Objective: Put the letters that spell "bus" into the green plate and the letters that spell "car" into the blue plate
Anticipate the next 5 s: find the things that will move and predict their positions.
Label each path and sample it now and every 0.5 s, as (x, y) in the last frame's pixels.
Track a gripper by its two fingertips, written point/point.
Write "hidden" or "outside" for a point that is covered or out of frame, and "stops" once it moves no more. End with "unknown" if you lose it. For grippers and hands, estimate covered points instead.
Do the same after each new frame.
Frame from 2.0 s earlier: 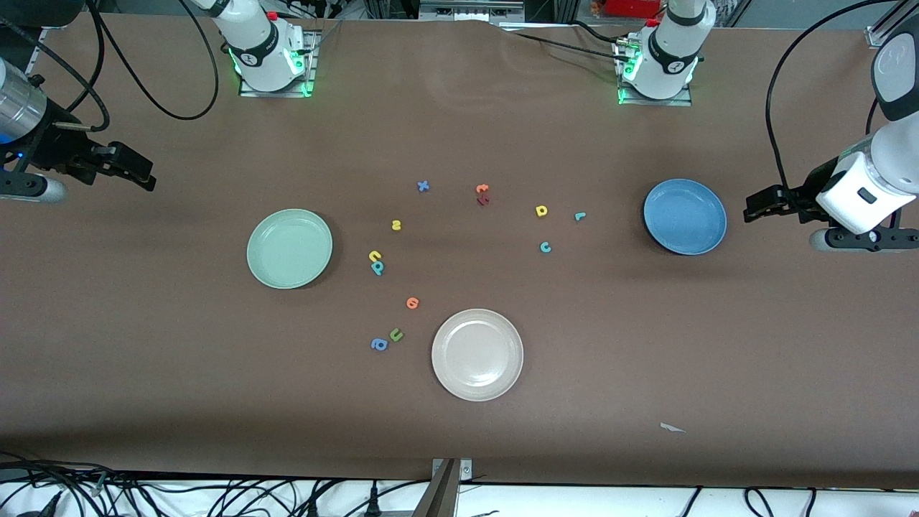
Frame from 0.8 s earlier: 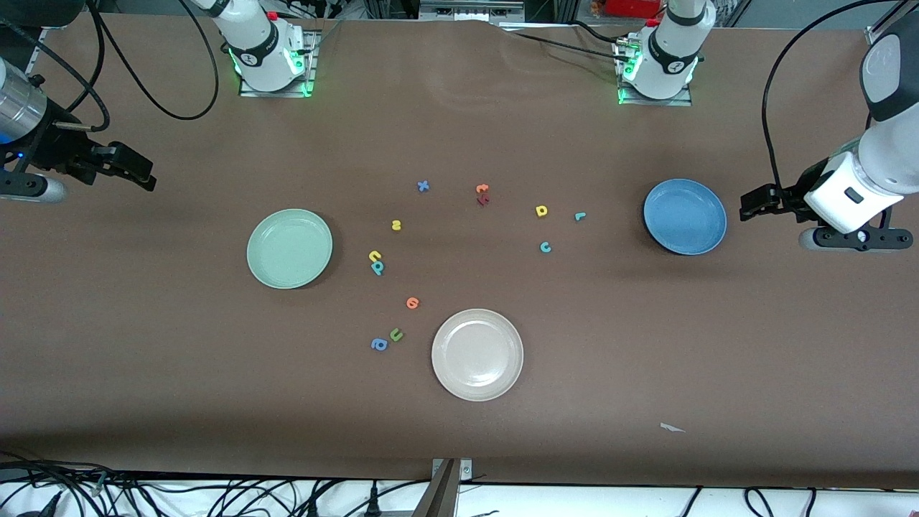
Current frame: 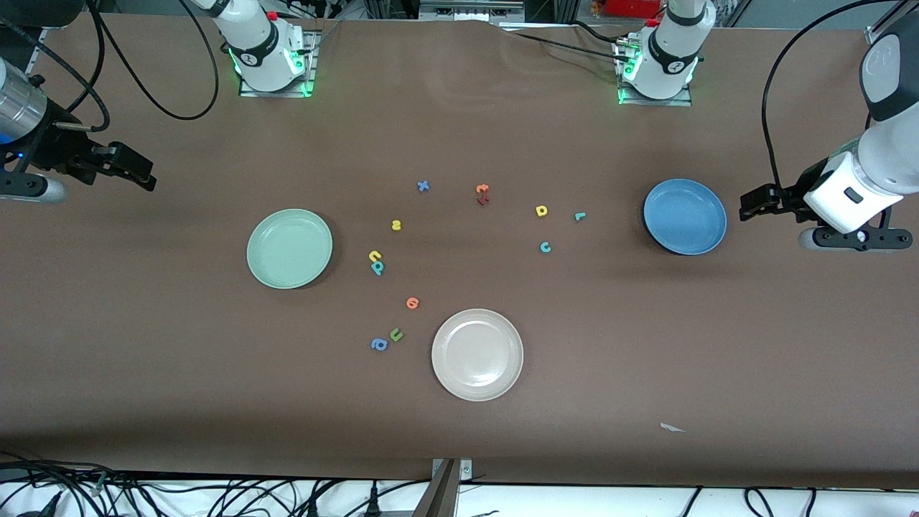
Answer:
robot's left gripper: (743, 215)/(794, 217) (742, 215)/(794, 217) (742, 215)/(794, 217) (742, 215)/(794, 217) (742, 215)/(793, 217) (742, 215)/(793, 217) (742, 215)/(793, 217) (741, 215)/(792, 217) (741, 215)/(792, 217) (733, 215)/(784, 217) (653, 215)/(700, 212)
robot's right gripper: (96, 180)/(151, 185) (96, 180)/(151, 185) (96, 180)/(151, 185) (96, 180)/(151, 185) (96, 180)/(151, 185) (96, 180)/(151, 185) (96, 180)/(151, 185) (96, 180)/(151, 185) (97, 180)/(153, 185) (134, 179)/(189, 181) (243, 222)/(292, 215)

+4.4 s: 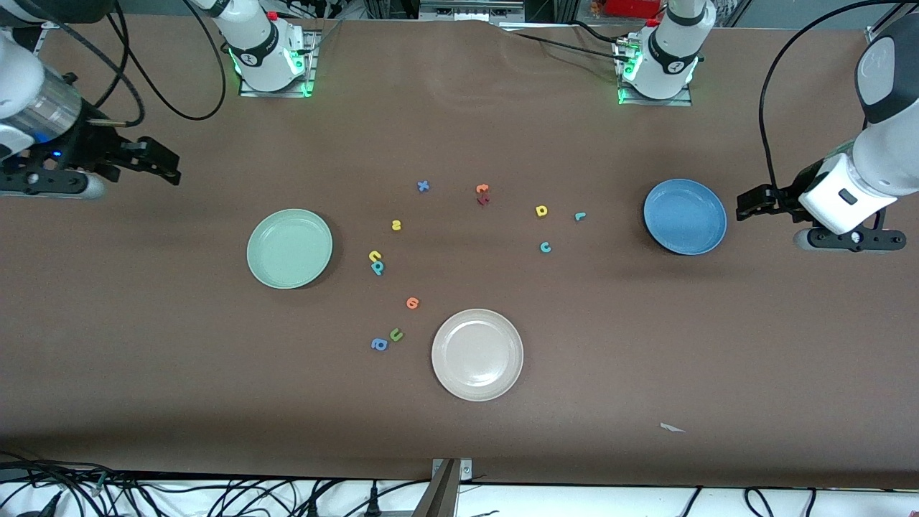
teal letter b: (378, 267) (378, 267) (378, 267) (378, 267) hidden hidden hidden hidden (356, 280) hidden hidden
robot's left gripper: (739, 215)/(791, 217) (675, 214)/(723, 213) (588, 229)/(629, 219) (543, 241)/(578, 229) (539, 243)/(571, 228) (524, 222)/(553, 207) (527, 211)/(554, 201) (522, 209)/(549, 199) (524, 209)/(550, 199) (526, 209)/(550, 201) (531, 207)/(540, 204)
robot's right gripper: (119, 177)/(175, 180) (218, 210)/(268, 205) (302, 248)/(334, 242) (347, 274)/(369, 271) (360, 274)/(380, 272) (363, 273)/(383, 270) (368, 269)/(383, 267) (367, 272)/(379, 270) (317, 268)/(330, 267) (291, 239)/(303, 238) (284, 235)/(309, 233)

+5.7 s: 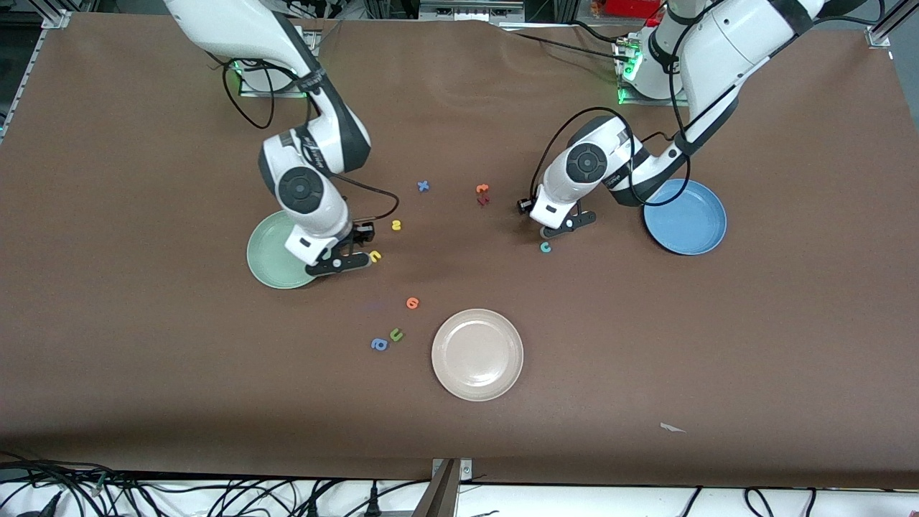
yellow letter u: (375, 256) hidden hidden hidden hidden hidden hidden hidden hidden (307, 253) (307, 253)
robot's left gripper: (529, 208)/(544, 203) (528, 210)/(547, 203) (533, 221)/(553, 214) (533, 219)/(552, 212) (531, 216)/(550, 209) (535, 214)/(546, 210) (539, 219)/(549, 215) (580, 213)/(593, 209) (668, 215)/(681, 213) (678, 212)/(691, 211) (658, 222)/(689, 219)
robot's right gripper: (339, 247)/(361, 243) (357, 252)/(377, 250) (362, 257)/(382, 255) (366, 259)/(379, 258) (364, 262)/(376, 261) (301, 261)/(314, 259) (291, 256)/(303, 254) (292, 256)/(314, 253) (318, 240)/(355, 243) (367, 223)/(394, 227) (385, 227)/(405, 230)

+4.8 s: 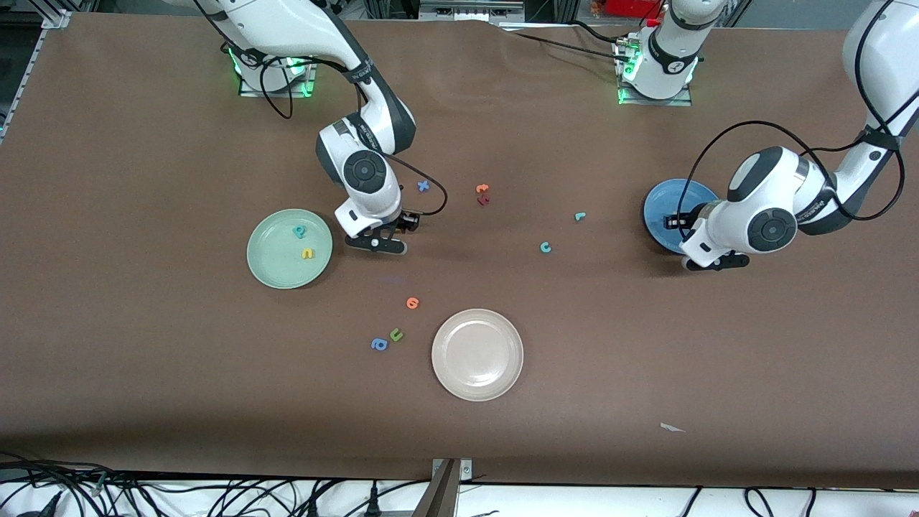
robot's left gripper: (670, 218)/(693, 216) (620, 218)/(653, 213) (554, 227)/(586, 218) (537, 247)/(565, 236) (532, 250)/(559, 236) (532, 250)/(554, 239) (534, 250)/(553, 240) (536, 250)/(548, 243) (537, 249)/(545, 245) (569, 240)/(578, 236) (644, 220)/(654, 218)
robot's right gripper: (382, 226)/(403, 229) (389, 225)/(407, 228) (393, 226)/(401, 227) (323, 236)/(332, 235) (268, 254)/(278, 253) (257, 255)/(276, 252) (251, 252)/(291, 244) (229, 234)/(276, 228) (172, 217)/(225, 211) (122, 202)/(175, 204) (76, 165)/(132, 171)

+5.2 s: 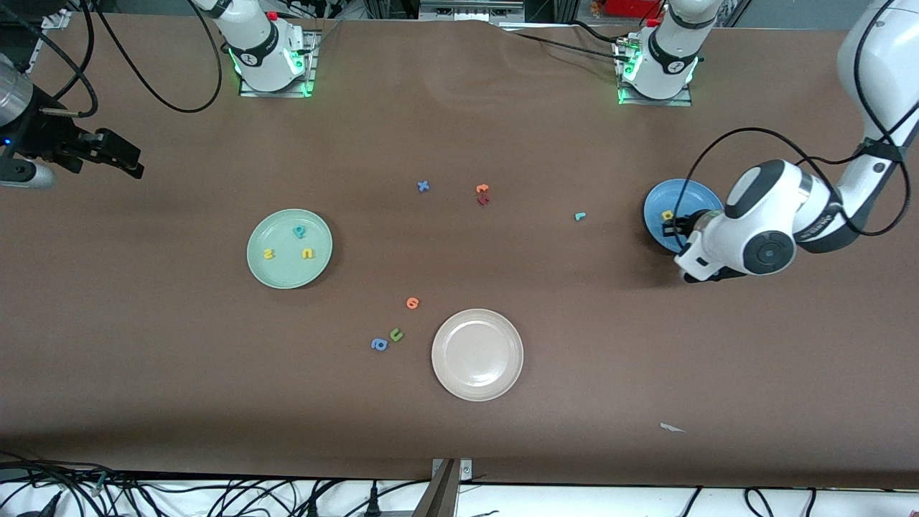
robot's left gripper: (674, 219)/(684, 218) (693, 209)/(703, 208) (679, 209)/(708, 207) (624, 213)/(662, 208) (564, 218)/(599, 207) (563, 220)/(593, 210) (568, 224)/(592, 217) (565, 220)/(589, 213) stops
robot's right gripper: (83, 168)/(139, 173) (90, 176)/(146, 181) (86, 182)/(141, 188) stops

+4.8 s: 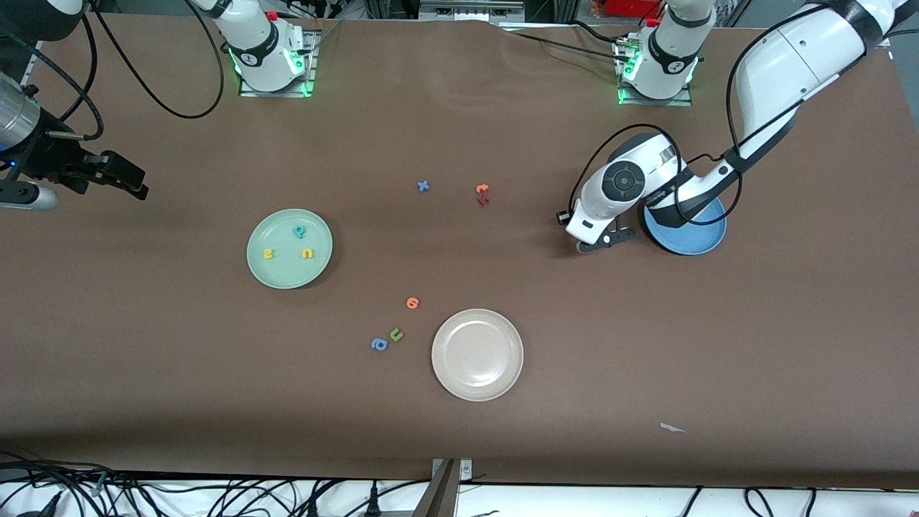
robot's left gripper: (570, 220)/(584, 216) (571, 219)/(581, 216) (571, 219)/(581, 216) (579, 224)/(589, 220) (621, 219)/(633, 216) (679, 215)/(691, 213) (700, 214)/(712, 212) (688, 218)/(717, 214) (694, 236)/(738, 230) (715, 238)/(763, 229) (749, 223)/(802, 222)

